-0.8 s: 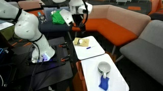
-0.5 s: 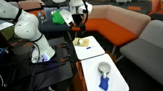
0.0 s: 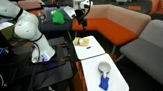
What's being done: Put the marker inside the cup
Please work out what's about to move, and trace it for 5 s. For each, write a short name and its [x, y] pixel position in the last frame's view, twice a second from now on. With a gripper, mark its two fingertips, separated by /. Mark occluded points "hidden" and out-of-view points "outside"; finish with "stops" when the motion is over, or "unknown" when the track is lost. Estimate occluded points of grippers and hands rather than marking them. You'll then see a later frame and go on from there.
white marker with blue cap: [91, 47] [91, 47] [91, 47] [91, 47] [91, 47] [92, 47] [93, 47] [97, 46] [100, 47] [104, 51] [104, 56]
gripper: [84, 30]/[80, 25] [90, 34]/[86, 30] [95, 41]/[91, 37] [96, 44]/[92, 40] [96, 47]/[93, 44] [94, 48]/[93, 46] [95, 47]/[94, 47] [101, 45]/[101, 45] [103, 47]/[103, 47] [107, 51]/[108, 51] [106, 56]/[107, 56]

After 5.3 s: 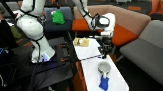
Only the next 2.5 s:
white marker with blue cap: [103, 58] [106, 62] [112, 64] [110, 65] [108, 67] [106, 68]
gripper: [104, 59]/[105, 59] [107, 62]/[108, 62] [114, 64]/[115, 64] [113, 65]/[114, 66] [111, 66]/[112, 67] [108, 64]/[111, 65]

